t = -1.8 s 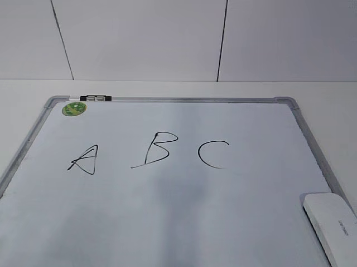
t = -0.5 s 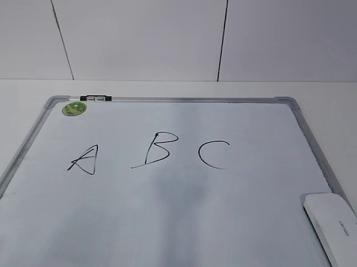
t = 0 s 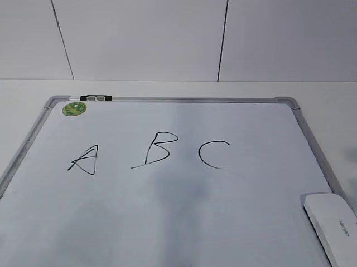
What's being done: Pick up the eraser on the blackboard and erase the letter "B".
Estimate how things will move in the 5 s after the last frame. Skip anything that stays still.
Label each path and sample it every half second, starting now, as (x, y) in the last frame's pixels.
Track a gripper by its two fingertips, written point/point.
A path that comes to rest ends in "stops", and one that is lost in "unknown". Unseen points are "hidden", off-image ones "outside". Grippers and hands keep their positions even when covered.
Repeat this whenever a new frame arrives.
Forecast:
robot's left gripper: outside outside outside outside outside outside outside outside outside/(4, 163) outside/(22, 162) (7, 173)/(37, 172)
robot's right gripper: outside outside outside outside (356, 221)/outside (344, 222)/outside (344, 221)/outside (350, 219)/outside (345, 217)/outside (340, 217)/outside (330, 216)/outside

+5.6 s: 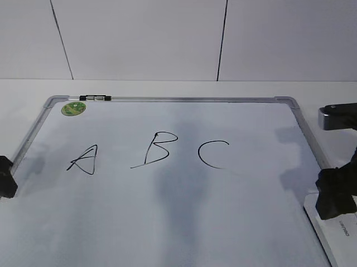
white eraser: (338, 231) (338, 231) (338, 231) (338, 231) (338, 231) (338, 231) (335, 225) (322, 199) (310, 172) (290, 150) (239, 146)
robot's left gripper: (10, 174)/(39, 173) (13, 182)/(39, 181) (17, 182)/(35, 182) stops
robot's right gripper: (325, 217)/outside (325, 216)/outside (324, 225)/outside (318, 234)/outside (319, 236)/outside (317, 238)/(356, 229) (319, 237)/(354, 229) (320, 237)/(353, 230) (311, 222)/(345, 215) (269, 139)/(302, 138) (186, 113)/(214, 109)

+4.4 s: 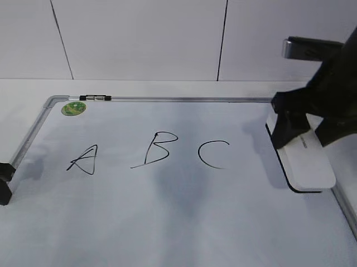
white eraser: (301, 151) (249, 146) (198, 142) (170, 140) (172, 140) (174, 140) (175, 140) (163, 146) (171, 141) (178, 137) (176, 139)
grey-framed whiteboard: (172, 190) (172, 190) (172, 190) (173, 190) (175, 189) (177, 188) stops
robot's left gripper: (17, 184)/(34, 183) (17, 184)/(34, 184) (17, 184)/(34, 183) (17, 186)/(33, 185) (17, 187)/(33, 186) (17, 188)/(33, 188) (24, 194)/(31, 194) stops
robot's right gripper: (279, 148)/(313, 147) (196, 115)/(226, 111) (154, 119)/(180, 113) (152, 141)/(176, 133) (157, 140)/(180, 130) (158, 139)/(180, 127) (157, 140)/(178, 127) (143, 147)/(165, 135) (152, 143)/(172, 128) (170, 133)/(190, 120) (157, 138)/(178, 129)

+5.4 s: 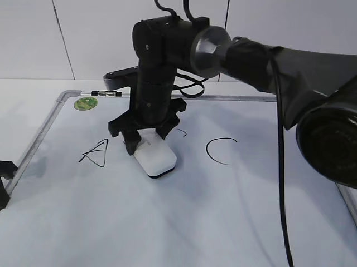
white eraser: (151, 152) (148, 153) (158, 145) (169, 137) (184, 131) (190, 129) (176, 138) (145, 157) (139, 160) (163, 147) (196, 122)
robot's right gripper: (133, 150)/(157, 140) (133, 150)/(157, 140) (143, 140)/(170, 138) (154, 132)/(180, 133) (172, 129)/(197, 131) (178, 126)/(203, 128) (160, 136)/(186, 135) (124, 157)/(152, 153) (119, 159)/(148, 156) (153, 140)/(179, 139) (166, 103)/(194, 101)

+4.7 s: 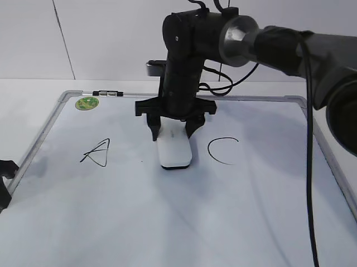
white eraser: (173, 142) (216, 108) (304, 134) (329, 146) (325, 157) (322, 162) stops
robot's left gripper: (25, 196)/(30, 196) (25, 196)/(30, 196) (25, 196)/(30, 196) (25, 196)/(30, 196) (25, 196)/(30, 196) (25, 196)/(30, 196) (25, 196)/(30, 196) (25, 196)/(30, 196) (16, 196)/(30, 196) outside/(6, 153) outside
robot's right gripper: (156, 137)/(182, 135) (192, 96)/(222, 93) (285, 122)/(319, 118) (313, 145)/(348, 142) (305, 153)/(338, 151) (302, 159)/(334, 157) (301, 158)/(332, 156) (297, 152)/(334, 148) (292, 111)/(329, 109) (323, 43)/outside outside

